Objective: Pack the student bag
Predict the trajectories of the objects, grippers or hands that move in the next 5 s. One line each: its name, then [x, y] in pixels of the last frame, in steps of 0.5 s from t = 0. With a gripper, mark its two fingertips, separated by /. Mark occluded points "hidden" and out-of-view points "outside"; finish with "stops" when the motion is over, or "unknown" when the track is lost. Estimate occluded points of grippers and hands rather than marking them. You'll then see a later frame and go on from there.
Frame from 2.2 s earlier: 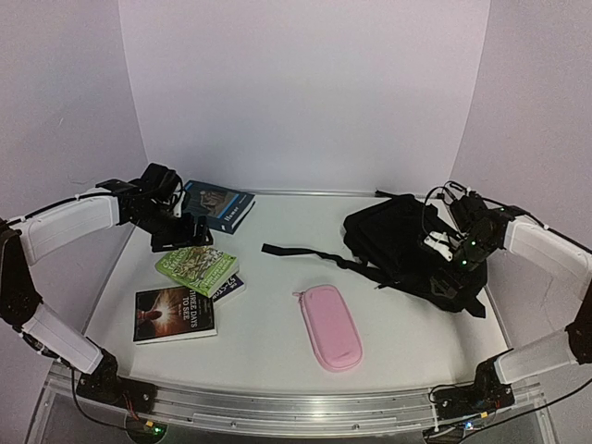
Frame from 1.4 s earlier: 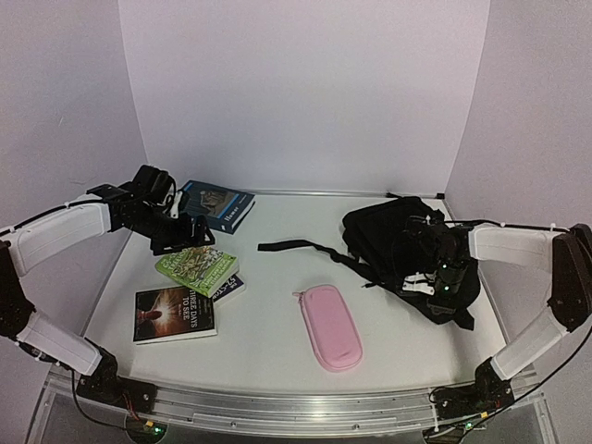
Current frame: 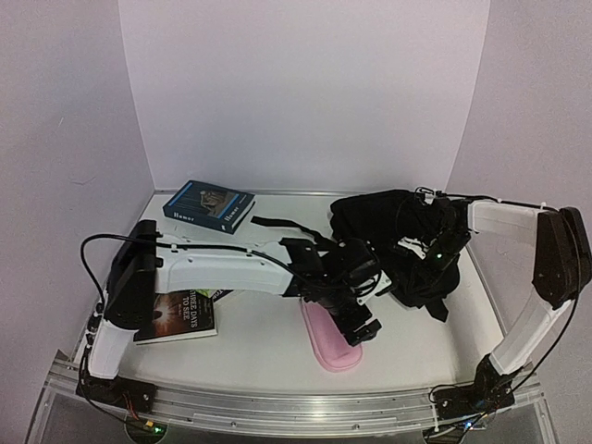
black backpack: [396, 243] [394, 246] [393, 248] [383, 259] [377, 265] stops
pink pencil case: [330, 327] [298, 325] [264, 322] [239, 325] stops
left gripper: [357, 343]/[362, 339] [326, 339]/[331, 335] [293, 335]/[298, 331] [283, 306]/[287, 302] [302, 294]/[306, 290] [318, 304]/[323, 298] [323, 312]/[333, 300] [323, 310]/[334, 297] [322, 304]/[331, 293] [328, 304]/[335, 296] [332, 302]/[336, 297]
right gripper: [413, 290]/[410, 286] [405, 293]/[402, 289] [397, 296]/[393, 292] [387, 318]/[382, 313] [396, 321]/[391, 315] [406, 319]/[400, 312] [402, 325]/[397, 319] stops

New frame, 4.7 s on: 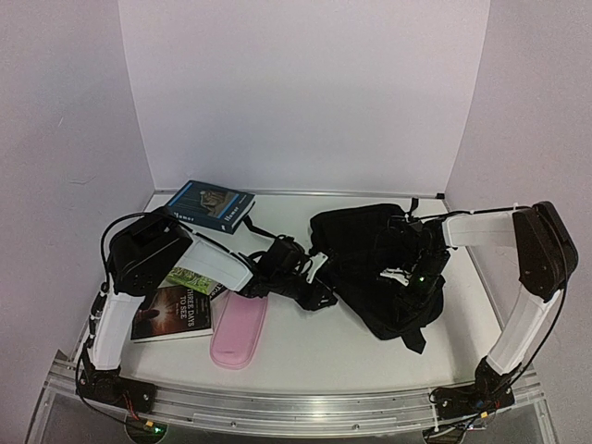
black backpack: [377, 265] [377, 265] [374, 267] [370, 270] [369, 272] [369, 272] [369, 274] [374, 274] [386, 279] [393, 284] [392, 285]
left gripper: [332, 304]/[337, 299] [331, 300]/[335, 296] [327, 305]/[331, 302] [330, 319]/[334, 315] [333, 323]/[337, 319] [334, 324]/[338, 320] [334, 325]/[338, 321] [333, 330]/[337, 326] [331, 337]/[334, 333] stops
right gripper: [400, 325]/[396, 321] [400, 325]/[396, 321] [397, 313]/[393, 309] [392, 280]/[387, 273] [353, 259]/[347, 251] [319, 253]/[313, 244] [309, 260]/[304, 253] [317, 250]/[313, 245] [337, 230]/[333, 225] [342, 246]/[336, 238] [335, 279]/[328, 269]

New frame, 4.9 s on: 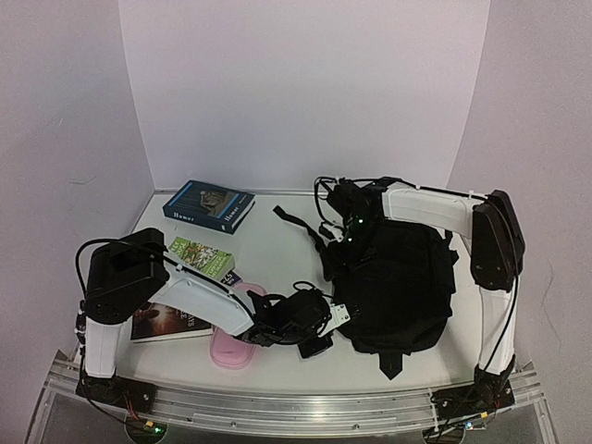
black backpack: [393, 285] [388, 285] [385, 282] [384, 277] stops
left gripper: [329, 340]/[333, 337] [328, 340]/[331, 336] [328, 335]/[331, 332] [331, 333]/[334, 329] [335, 339]/[338, 335] [324, 308]/[326, 302] [308, 293]/[310, 288] [298, 287]/[300, 282] [301, 290]/[303, 285] [304, 293]/[306, 288] [318, 300]/[318, 294]
right gripper: [335, 278]/[327, 267] [334, 281]/[329, 273] [335, 275]/[331, 270] [342, 257]/[337, 249] [377, 223]/[370, 210] [384, 243]/[375, 229] [357, 273]/[350, 261] [336, 293]/[331, 284] [337, 292]/[332, 284] [337, 291]/[333, 285] [339, 288]/[335, 282]

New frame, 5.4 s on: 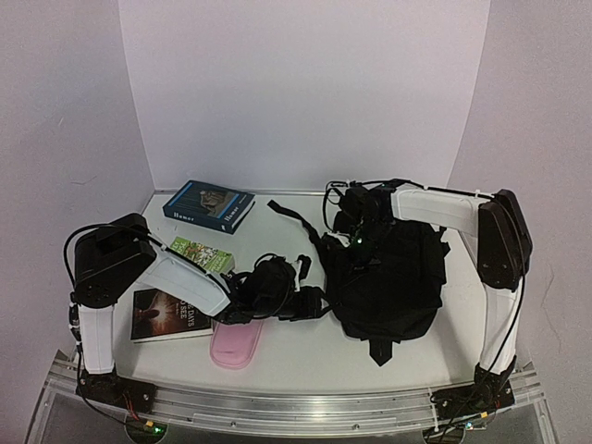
black backpack: [384, 276] [384, 276] [384, 276] [378, 275] [359, 267] [358, 262] [363, 259] [366, 256] [357, 255] [350, 253] [350, 253]
left gripper: [332, 308]/[331, 300] [335, 304]/[335, 298] [332, 302]/[332, 299] [320, 301]/[320, 297] [299, 290]/[299, 287] [302, 288]/[302, 284] [311, 288]/[311, 284] [317, 286]/[317, 282] [302, 275]/[302, 271] [294, 266]/[294, 263] [333, 281]/[336, 277]
right gripper: [341, 284]/[338, 279] [345, 283]/[341, 279] [348, 282]/[344, 277] [360, 287]/[356, 282] [383, 286]/[380, 282] [380, 286]/[376, 281] [368, 286]/[365, 281] [361, 286]/[357, 281] [376, 285]/[372, 281] [388, 285]/[384, 281] [385, 287]/[382, 283]

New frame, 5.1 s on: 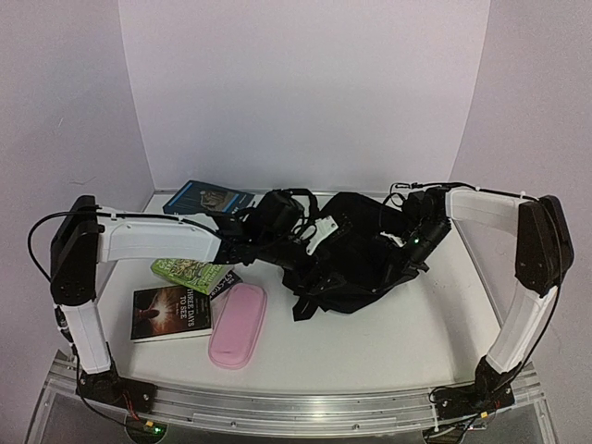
left gripper: [341, 284]/[344, 279] [347, 299]/[350, 294] [337, 300]/[341, 296] [336, 309]/[340, 305] [337, 320]/[341, 316] [287, 270]/[289, 264] [233, 214]/[233, 207] [233, 212]/[237, 202] [237, 223]/[248, 208] [236, 228]/[250, 213] [246, 229]/[260, 214]
right gripper: [385, 288]/[381, 283] [385, 288]/[381, 283] [396, 272]/[393, 267] [406, 262]/[402, 257] [415, 254]/[411, 249] [399, 253]/[395, 247] [381, 254]/[376, 247] [375, 242]/[371, 235] stops

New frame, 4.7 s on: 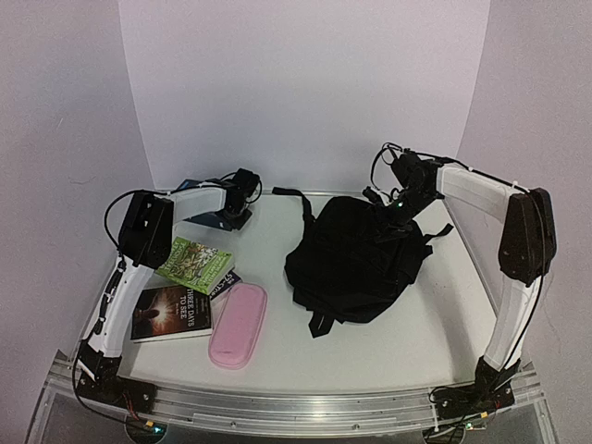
blue Humor book: [206, 204] [230, 207] [272, 211] [285, 215] [284, 220] [285, 223] [288, 222] [291, 221] [300, 219] [323, 198] [327, 174]
left gripper: [235, 228]/[249, 214] [259, 230]/[274, 215] [298, 234]/[313, 218] [306, 231]/[320, 214] [298, 226]/[310, 204] [288, 222]/[298, 201] [275, 221]/[281, 207] [262, 219]/[263, 214] [266, 223]/[266, 218] [275, 207]/[275, 203] [265, 191]/[265, 187]
right gripper: [374, 239]/[370, 232] [379, 239]/[375, 232] [387, 239]/[382, 231] [384, 239]/[379, 229] [373, 240]/[369, 225] [361, 241]/[358, 223] [345, 244]/[340, 226] [329, 247]/[322, 229] [335, 242]/[328, 227] [359, 217]/[354, 205] [375, 198]/[372, 188]

